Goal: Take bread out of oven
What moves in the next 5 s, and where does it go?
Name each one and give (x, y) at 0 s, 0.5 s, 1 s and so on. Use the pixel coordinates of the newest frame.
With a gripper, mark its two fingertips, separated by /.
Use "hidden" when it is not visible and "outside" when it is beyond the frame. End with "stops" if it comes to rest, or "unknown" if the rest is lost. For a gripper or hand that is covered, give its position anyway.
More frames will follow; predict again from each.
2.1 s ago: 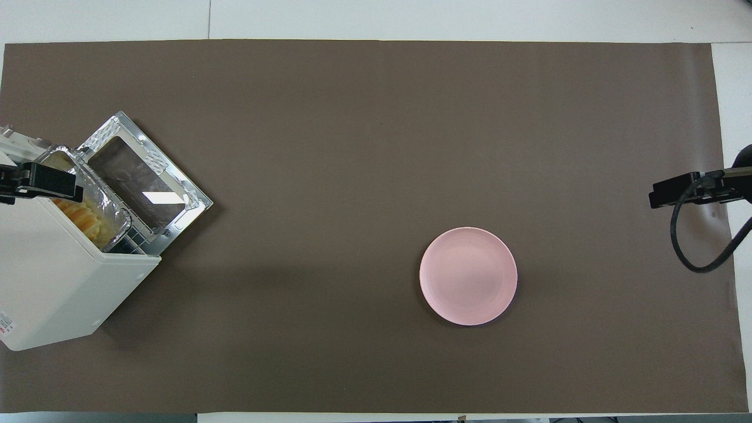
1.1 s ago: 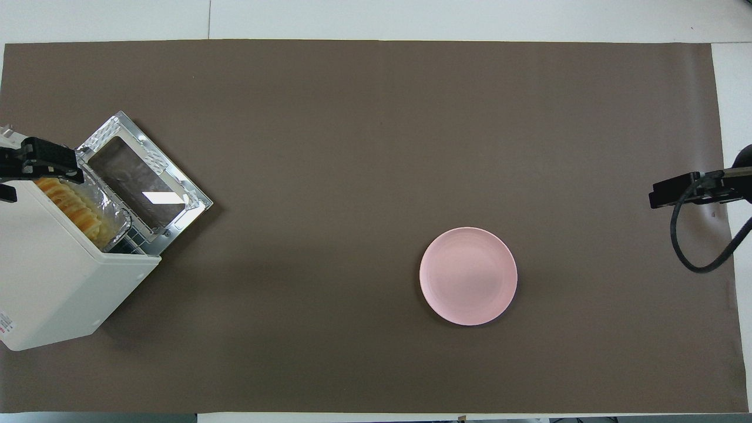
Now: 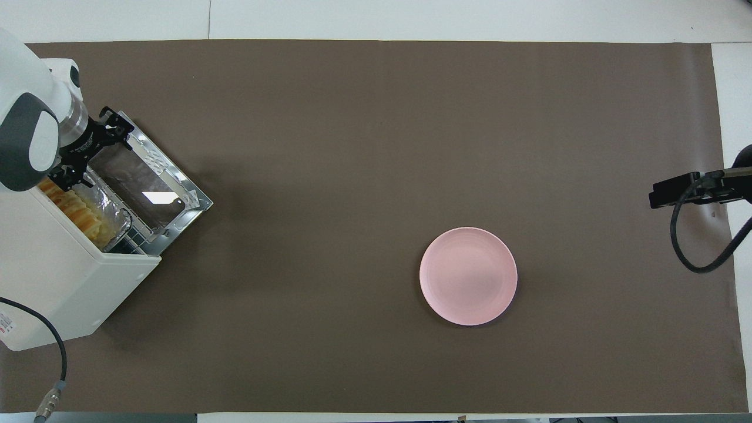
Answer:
foil tray: (78, 200) (78, 200) (93, 197) (166, 188) (270, 176) (314, 196) (321, 201) stops
golden ridged bread loaf: (71, 207) (71, 207) (87, 202) (159, 187) (263, 167) (308, 186) (315, 190) stops
robot's left gripper: (122, 153)/(87, 188) (124, 166)/(95, 199) (120, 191)/(118, 193) (213, 139)/(212, 139) (324, 192)/(323, 192) (350, 211)/(347, 211) (306, 159)/(264, 168) (136, 166)/(75, 184) (97, 197)/(33, 216) (92, 192)/(29, 207) (93, 187)/(29, 197)
robot's right gripper: (720, 195)/(655, 200) (720, 195)/(655, 200) (720, 195)/(655, 200) (720, 195)/(655, 200) (720, 195)/(655, 200) (720, 195)/(655, 200) (720, 196)/(655, 200) (659, 199)/(594, 202) (499, 190)/(445, 184) (393, 192)/(349, 181) (371, 198)/(331, 189)

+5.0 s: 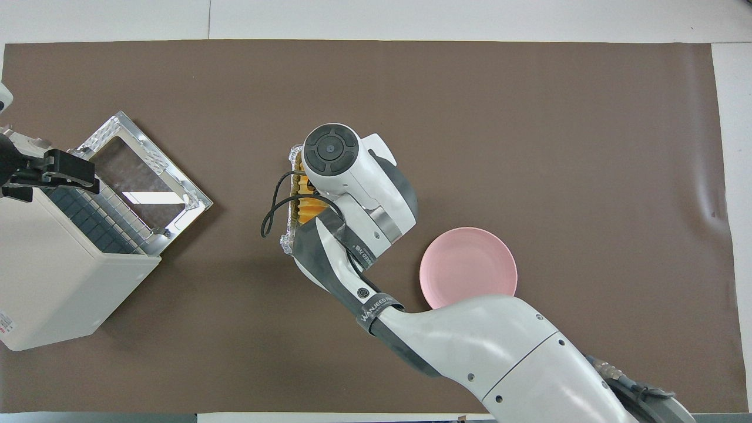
foil tray: (321, 201) (321, 201) (318, 199) (368, 165) (458, 151) (502, 156) (509, 159) stops
golden ridged bread loaf: (315, 190) (315, 190) (313, 188) (362, 156) (445, 144) (486, 147) (492, 150) stops
robot's right gripper: (371, 199)/(330, 190) (362, 192)/(343, 188) (351, 188)/(350, 188) (397, 159)/(397, 159) (493, 132)/(492, 132) (529, 141)/(528, 141) (533, 145)/(528, 145) (537, 146)/(526, 146) (554, 146)/(514, 143) (525, 155)/(484, 151) (522, 161)/(481, 157)

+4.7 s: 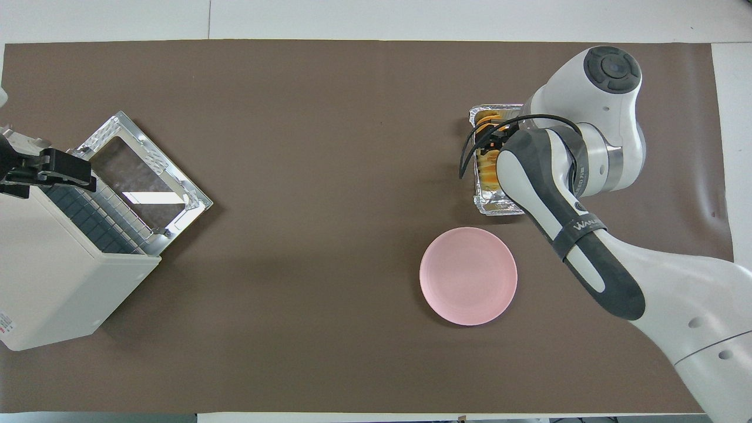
golden ridged bread loaf: (491, 150) (491, 150) (494, 150) (497, 148) (509, 153) (494, 203) (482, 236) (471, 261) (464, 273) stops
robot's right gripper: (525, 157)/(484, 153) (521, 162)/(481, 158) (505, 160)/(489, 159) (502, 157)/(498, 157) (514, 162)/(509, 162) (505, 206)/(500, 206) (484, 262)/(479, 262) (474, 279)/(469, 279) (478, 281)/(460, 280) (509, 264)/(461, 261) (606, 226)/(545, 228)

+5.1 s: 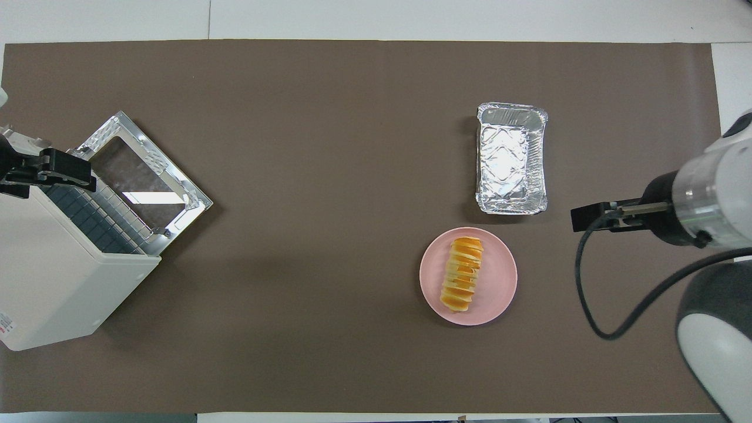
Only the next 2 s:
robot's right gripper: (639, 219)/(575, 223) (717, 226)/(648, 236) (716, 215)/(651, 224) (719, 202)/(655, 209) (725, 208)/(660, 215)

